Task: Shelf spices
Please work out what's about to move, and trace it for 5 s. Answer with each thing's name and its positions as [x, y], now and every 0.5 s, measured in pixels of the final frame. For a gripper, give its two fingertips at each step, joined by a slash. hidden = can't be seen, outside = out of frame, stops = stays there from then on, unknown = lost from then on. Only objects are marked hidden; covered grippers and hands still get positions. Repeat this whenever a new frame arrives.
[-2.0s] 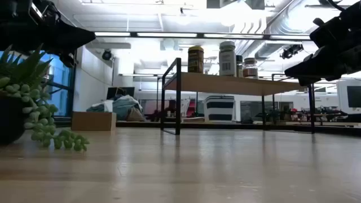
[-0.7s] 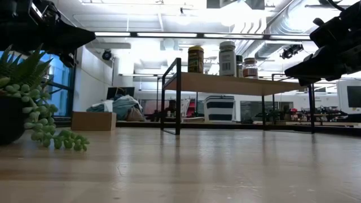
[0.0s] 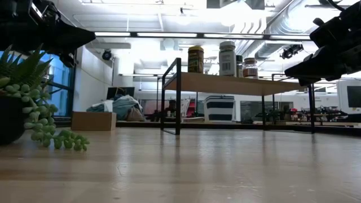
wooden shelf with black metal frame: [237, 92] [237, 92] [237, 92] [237, 92] [237, 92] [237, 92] [237, 92] [237, 92] [236, 92] [232, 92] [220, 91]
yellow-lidded spice can: [196, 60] [196, 60] [196, 60] [196, 60] [196, 60] [196, 60] [196, 60] [196, 60] [195, 60] [188, 60] [174, 59]
tall white-labelled spice bottle: [227, 60] [227, 60] [227, 60] [227, 60] [227, 60] [227, 60] [227, 60] [227, 60] [226, 60] [220, 58] [202, 56]
short glass spice jar: [250, 69] [250, 69] [250, 69] [250, 69] [250, 69] [250, 69] [250, 69] [250, 69] [249, 69] [243, 67] [225, 64]
black-lidded spice jar: [237, 67] [237, 67] [237, 67] [237, 67] [237, 67] [237, 67] [237, 67] [237, 67] [236, 67] [231, 66] [220, 64]
robot's left gripper: [94, 35]/[94, 34] [94, 35]/[94, 34] [94, 18]/[94, 17] [125, 6]/[125, 6] [143, 16]/[143, 16] [148, 23]/[148, 23] [140, 48]/[140, 48] [131, 81]/[131, 81] [128, 87]/[128, 87] [117, 92]/[117, 92] [110, 101]/[110, 101]
robot's right gripper: [285, 74]/[285, 74] [285, 74]/[285, 74] [285, 74]/[285, 74] [285, 74]/[285, 74] [278, 50]/[278, 50] outside [292, 9]/[292, 9] [291, 59]/[291, 59] [304, 73]/[304, 73] [299, 89]/[299, 89] [291, 86]/[291, 86]

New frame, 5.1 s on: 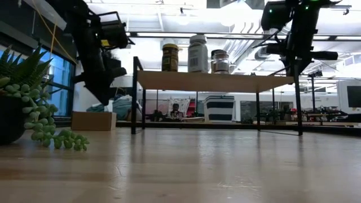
wooden shelf with black metal frame: [217, 91] [208, 90] [204, 88] [202, 88] [199, 88] [199, 89] [199, 89] [199, 89] [199, 89] [200, 87] [192, 86]
yellow-lidded spice can: [170, 59] [162, 58] [158, 53] [156, 53] [156, 55] [155, 55] [155, 55] [155, 55] [155, 55] [154, 52] [149, 49]
tall white-labelled spice bottle: [198, 55] [188, 54] [188, 50] [187, 50] [185, 52] [183, 52] [183, 52] [183, 52] [183, 52] [184, 50] [175, 46]
short glass spice jar: [221, 64] [212, 61] [213, 60] [212, 60] [208, 60] [206, 60] [206, 60] [206, 60] [206, 60] [209, 59] [200, 55]
black-lidded spice jar: [218, 63] [210, 62] [207, 60] [206, 59] [205, 60] [204, 60] [204, 60] [204, 60] [204, 60] [205, 59] hidden
robot's left gripper: [108, 105]/[108, 105] [116, 103]/[116, 103] [115, 101]/[115, 101] [112, 94]/[112, 94] [111, 93]/[111, 93] [93, 96]/[93, 96] [101, 74]/[101, 74] [133, 69]/[133, 69] [150, 84]/[150, 84] [156, 86]/[156, 86] [158, 87]/[158, 87]
robot's right gripper: [289, 85]/[289, 85] [290, 80]/[290, 80] [285, 76]/[285, 76] [293, 69]/[293, 69] [275, 75]/[275, 75] [273, 78]/[273, 78] [273, 78]/[273, 78] [276, 80]/[276, 80] [285, 77]/[285, 77] [277, 70]/[277, 70] [275, 65]/[275, 65]

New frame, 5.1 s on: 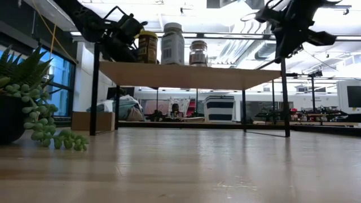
wooden shelf with black metal frame: [190, 86] [179, 80] [173, 76] [175, 76] [184, 76] [192, 77] [199, 77] stops
yellow-lidded spice can: [148, 48] [133, 34] [125, 28] [127, 28] [133, 29] [140, 29] [145, 30] stops
tall white-labelled spice bottle: [173, 46] [161, 32] [155, 24] [156, 24] [162, 24] [169, 24] [174, 24] stops
short glass spice jar: [199, 55] [191, 41] [187, 33] [189, 33] [195, 32] [201, 32] [206, 32] stops
black-lidded spice jar: hidden hidden [192, 39] [194, 39] [200, 39] [206, 38] [211, 38] [211, 38] [211, 38] [211, 38] hidden
succulent plant in black pot: [24, 101] [23, 101] [21, 101] [21, 101] [21, 101] [21, 101] [21, 101] [21, 101] [20, 102] [14, 104] [14, 104]
robot's left gripper: [159, 88]/[159, 88] [168, 85]/[168, 85] [161, 59]/[161, 59] [114, 51]/[114, 51] [85, 66]/[85, 66] [90, 71]/[90, 71] [61, 10]/[61, 10] outside outside [31, 102]/[31, 102] [91, 55]/[91, 55]
robot's right gripper: [276, 63]/[276, 63] [278, 58]/[278, 58] [262, 41]/[262, 41] [219, 71]/[219, 71] [232, 77]/[232, 77] [254, 69]/[254, 69] [256, 54]/[256, 54] stops

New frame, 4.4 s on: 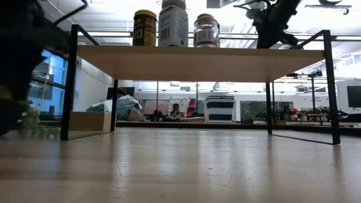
yellow-lidded spice can: [145, 30] [146, 30] [147, 30] [147, 30] [148, 30] [146, 28] [143, 25] hidden [1, 83] [0, 94] [0, 96]
robot's left gripper: [17, 102]/[17, 102] [80, 73]/[80, 73] [125, 7]/[126, 1] outside [157, 20]/[147, 6] [156, 39]/[144, 27] [152, 37]/[144, 29] outside outside [2, 79]/outside [63, 12]/outside
robot's right gripper: [256, 55]/[256, 55] [255, 55]/[255, 55] [250, 49]/[250, 49] [255, 32]/[260, 36] [254, 30]/[262, 38] [254, 30]/[262, 38] [254, 30]/[262, 38] [251, 24]/[257, 35] outside/[250, 19] outside/[252, 11] outside/[224, 4]

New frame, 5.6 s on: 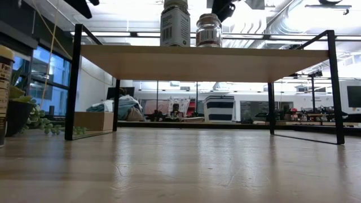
short glass spice jar: [209, 32] [209, 32] [209, 32] [209, 32] [209, 32] [209, 32] [209, 32] [209, 32] [214, 28] [226, 18] [233, 11]
robot's left gripper: [91, 18]/[97, 5] [94, 18]/[103, 6] [97, 17]/[107, 6] [100, 17]/[111, 7] [101, 19]/[111, 11] [100, 20]/[110, 11] [100, 22]/[110, 14] [99, 23]/[107, 15] stops
robot's right gripper: [212, 18]/[211, 29] [208, 36]/[207, 46] [219, 29]/[219, 37] outside outside outside outside [259, 7]/[255, 23] [207, 14]/[212, 32] [199, 36]/[205, 47] outside

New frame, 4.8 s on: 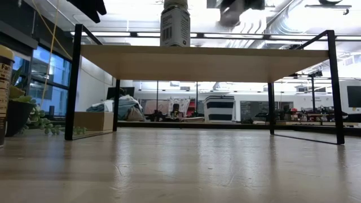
tall white-labelled spice bottle: [175, 24] [175, 24] [175, 24] [175, 24] [175, 24] [175, 24] [175, 24] [180, 19] [219, 3] [328, 12] [259, 76]
robot's left gripper: [99, 23]/[105, 15] [100, 23]/[106, 15] [100, 23]/[106, 15] [98, 24]/[105, 15] [100, 26]/[107, 19] [119, 10]/outside [120, 18]/[126, 8] [120, 18]/[126, 8] [124, 17]/[131, 10] [133, 18]/[139, 9] [142, 11]/outside
robot's right gripper: [226, 6]/[228, 18] outside outside outside outside outside/[230, 5] [177, 1]/[190, 22] [163, 23]/[180, 39] outside outside/[313, 12] [252, 66]/[256, 79]

